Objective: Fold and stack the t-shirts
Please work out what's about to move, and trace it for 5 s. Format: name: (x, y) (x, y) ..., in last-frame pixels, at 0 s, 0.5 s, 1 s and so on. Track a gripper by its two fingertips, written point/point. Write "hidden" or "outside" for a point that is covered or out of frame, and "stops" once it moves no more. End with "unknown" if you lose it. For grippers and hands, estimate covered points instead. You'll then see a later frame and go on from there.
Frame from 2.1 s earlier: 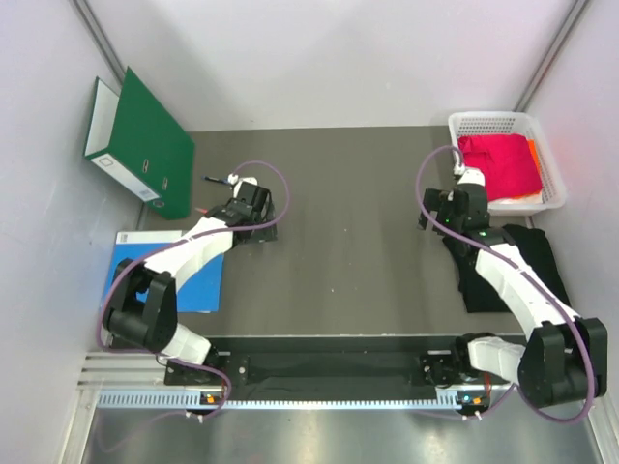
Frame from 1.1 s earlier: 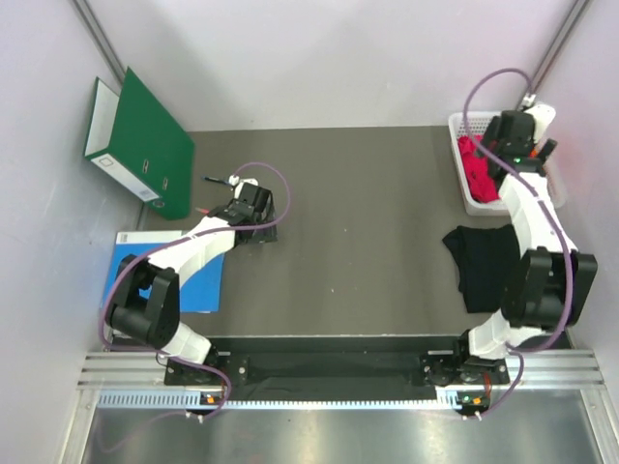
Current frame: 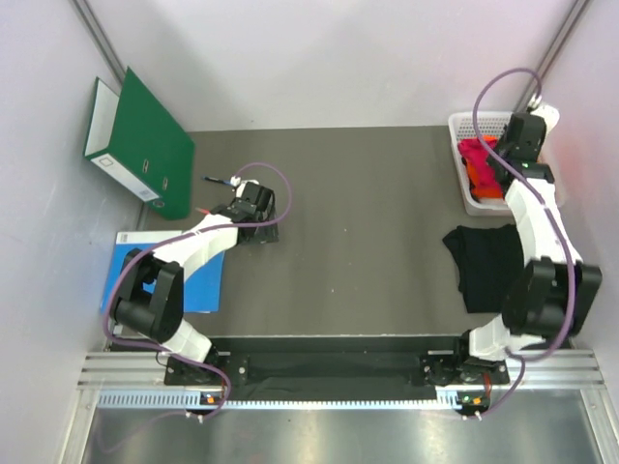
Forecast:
red t-shirt: (486, 160) (363, 196) (339, 235) (339, 236) (337, 232) (314, 213) (327, 195) (365, 180) (337, 189) (288, 206) (290, 206)
robot's left gripper: (236, 241)/(267, 238) (236, 236)/(268, 230) (272, 236)/(301, 231) (300, 255)/(318, 253) (305, 227)/(305, 227) (291, 158)/(291, 158) (335, 114)/(335, 114) (368, 95)/(368, 95) (298, 114)/(298, 114) (224, 156)/(224, 156) (216, 154)/(216, 154)
robot's right gripper: (499, 156)/(499, 156) (376, 190)/(379, 190) (353, 221)/(383, 217) (356, 219)/(386, 215) (359, 224)/(389, 220) (363, 249)/(389, 249) (375, 245)/(402, 249) (462, 200)/(489, 214) (422, 222)/(447, 230) (368, 242)/(384, 243) (384, 231)/(384, 231)

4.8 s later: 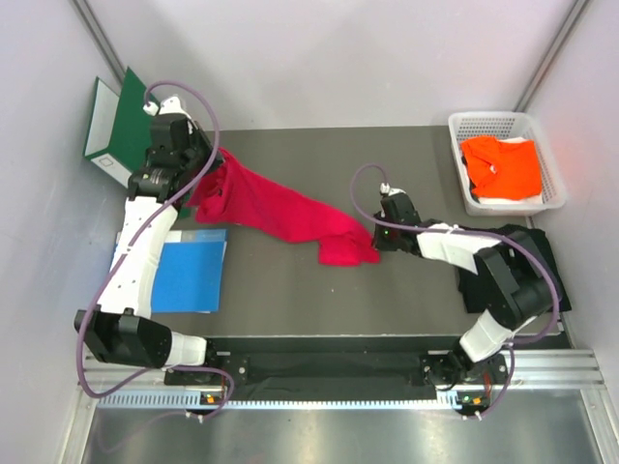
red t-shirt: (280, 208) (311, 201) (312, 232) (313, 253) (315, 243) (315, 243) (315, 243) (320, 239) (315, 234) (308, 222) (306, 218)
robot's left gripper: (219, 155)/(219, 155) (199, 157)/(199, 157) (187, 178)/(187, 178) (228, 213)/(228, 213) (209, 213)/(238, 200) (224, 274)/(249, 260) (251, 302)/(267, 294) (262, 262)/(262, 262) (252, 194)/(252, 194) (237, 158)/(237, 158) (235, 146)/(235, 146)
robot's right gripper: (374, 243)/(374, 243) (427, 202)/(427, 202) (454, 209)/(454, 209) (388, 199)/(388, 199) (383, 186)/(412, 186) (395, 204)/(426, 207) (393, 206)/(424, 210) (392, 207)/(423, 210) (390, 215)/(410, 228) (385, 209)/(397, 225) (400, 197)/(416, 212)

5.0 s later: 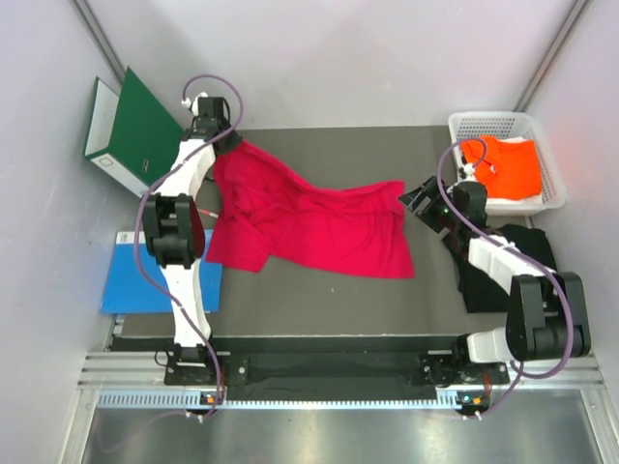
robot's left gripper: (234, 145)/(237, 142) (222, 177)/(245, 159) (226, 186)/(249, 169) (227, 192)/(250, 176) (227, 195)/(251, 179) (228, 197)/(251, 181) (228, 201)/(251, 185) (228, 202)/(251, 186) (220, 195)/(244, 180) (235, 178)/(246, 171) (229, 184)/(245, 174)
robot's right gripper: (399, 198)/(416, 212) (391, 216)/(403, 233) (390, 204)/(397, 221) (388, 206)/(393, 223) (389, 193)/(395, 210) (390, 201)/(396, 218) (389, 193)/(393, 211) (394, 203)/(396, 207) (399, 198)/(399, 198) stops

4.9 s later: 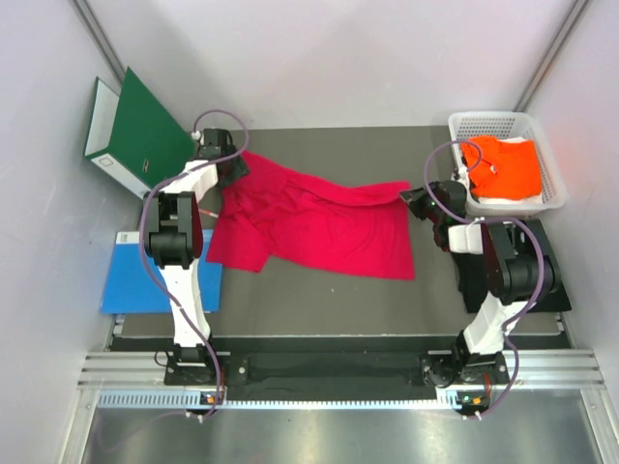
red t-shirt: (309, 218) (309, 218) (309, 218) (309, 218) (309, 218) (309, 218) (309, 218) (311, 222) (316, 215) (317, 225) (316, 263)
robot's left gripper: (230, 184)/(246, 174) (227, 192)/(240, 184) (230, 186)/(236, 182) (228, 189)/(236, 184) (227, 182)/(235, 177) (232, 181)/(232, 181) (228, 173)/(228, 173) (221, 176)/(221, 176) (199, 148)/(199, 148) (124, 159)/(124, 159) (140, 130)/(140, 130)
robot's right gripper: (400, 193)/(400, 193) (398, 196)/(398, 196) (398, 198)/(398, 198) (397, 199)/(397, 199) (395, 203)/(396, 203) (395, 203)/(395, 203) (398, 203)/(398, 204) (411, 187)/(411, 187) (429, 165)/(429, 165) (519, 176)/(519, 176) (510, 184)/(511, 184)

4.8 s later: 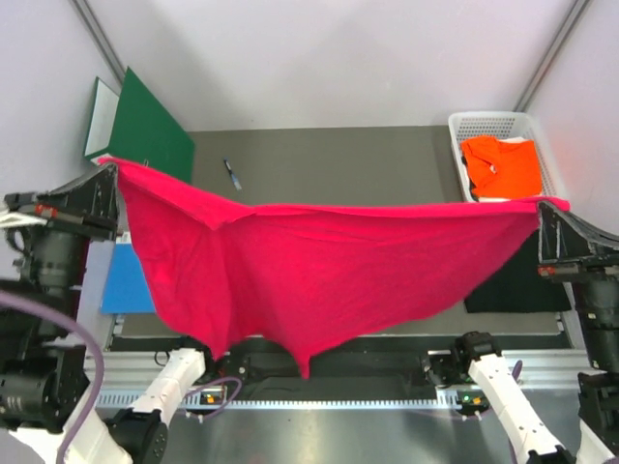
red t-shirt: (314, 263) (321, 263) (325, 251) (327, 247) (327, 253) (327, 260) (327, 263) (328, 266) stops
robot's left gripper: (112, 157)/(112, 157) (217, 124)/(217, 124) (259, 138)/(259, 138) (248, 142)/(248, 142) (237, 177)/(237, 177) (228, 193)/(228, 193) (223, 208)/(223, 208) (227, 234)/(227, 234) (225, 271)/(225, 271) (208, 257)/(241, 248) (226, 225)/(251, 220)
robot's right gripper: (547, 195)/(547, 195) (437, 184)/(437, 185) (407, 168)/(408, 168) (415, 164)/(415, 164) (411, 182)/(412, 182) (414, 195)/(415, 195) (421, 210)/(421, 210) (421, 225)/(422, 225) (406, 218)/(435, 226) (407, 216)/(435, 224) (405, 202)/(430, 209)

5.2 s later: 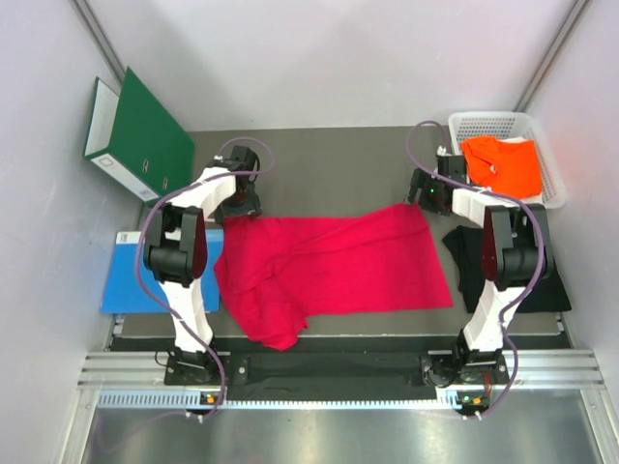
red t-shirt: (330, 270) (330, 270) (328, 263) (327, 244) (326, 234) stops
robot's left gripper: (224, 225)/(249, 219) (232, 223)/(232, 223) (232, 210)/(232, 210) (236, 181)/(236, 181) (221, 182)/(245, 170) (214, 227)/(240, 209) (227, 279)/(256, 266) (231, 294)/(261, 284) (233, 310)/(262, 299) (265, 301)/(265, 301) (256, 292)/(256, 292)
robot's right gripper: (405, 202)/(429, 210) (409, 206)/(411, 207) (419, 209)/(419, 209) (427, 194)/(427, 194) (418, 176)/(436, 182) (435, 198)/(467, 211) (430, 253)/(452, 264) (435, 266)/(436, 266) (431, 264)/(431, 264) (427, 260)/(427, 261) (425, 253)/(425, 253)

